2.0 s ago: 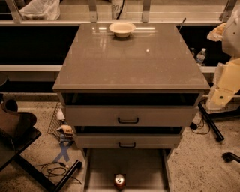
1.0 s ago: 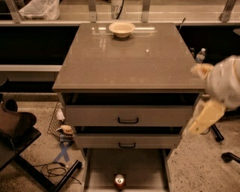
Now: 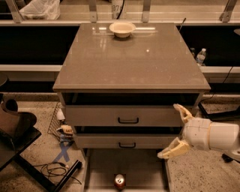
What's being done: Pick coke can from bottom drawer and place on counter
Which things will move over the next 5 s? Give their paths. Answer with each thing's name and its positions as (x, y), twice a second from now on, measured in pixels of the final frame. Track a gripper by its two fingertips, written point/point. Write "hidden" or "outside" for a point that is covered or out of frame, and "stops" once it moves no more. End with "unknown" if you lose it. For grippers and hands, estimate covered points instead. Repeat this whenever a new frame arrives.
robot gripper: (174, 106)/(158, 155) (171, 109)/(156, 158) (168, 112)/(154, 160) (160, 126)/(145, 169) (153, 137)/(141, 177) (147, 146)/(138, 186) (144, 152)/(137, 190) (143, 152)/(136, 190) (140, 153)/(131, 190) (135, 153)/(127, 190) (132, 156)/(125, 190)

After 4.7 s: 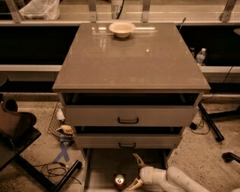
red coke can: (120, 182) (120, 182) (120, 182) (120, 182) (120, 181) (120, 181) (120, 181) (120, 179) (125, 176) (131, 166) (133, 160)
robot gripper: (133, 154)/(125, 190) (131, 157)/(125, 190) (128, 159)/(123, 190) (122, 163)/(121, 190) (118, 168)/(117, 189) (117, 171)/(115, 186) (116, 172)/(114, 186) (117, 170)/(115, 185) (123, 165)/(120, 181) (128, 153)/(125, 171) (131, 147)/(128, 166)

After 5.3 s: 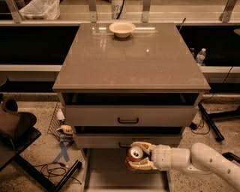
red coke can: (134, 158) (139, 145) (148, 129) (156, 110) (161, 85) (153, 66) (139, 54) (125, 54) (115, 58) stops
robot gripper: (132, 145)/(129, 164) (137, 130)/(134, 148) (147, 113)/(141, 131) (156, 93)/(149, 110) (161, 67)/(152, 85) (152, 46)/(143, 67) (137, 35)/(130, 56) (123, 36)/(117, 56) (112, 42)/(107, 59) stops

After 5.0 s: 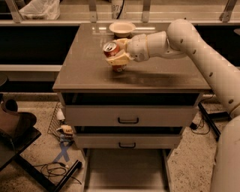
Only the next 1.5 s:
red coke can: (115, 57) (114, 58) (101, 74) (101, 74)
robot gripper: (113, 42)/(106, 60) (112, 43)/(105, 63) (113, 37)/(108, 76) (113, 37)/(108, 76)

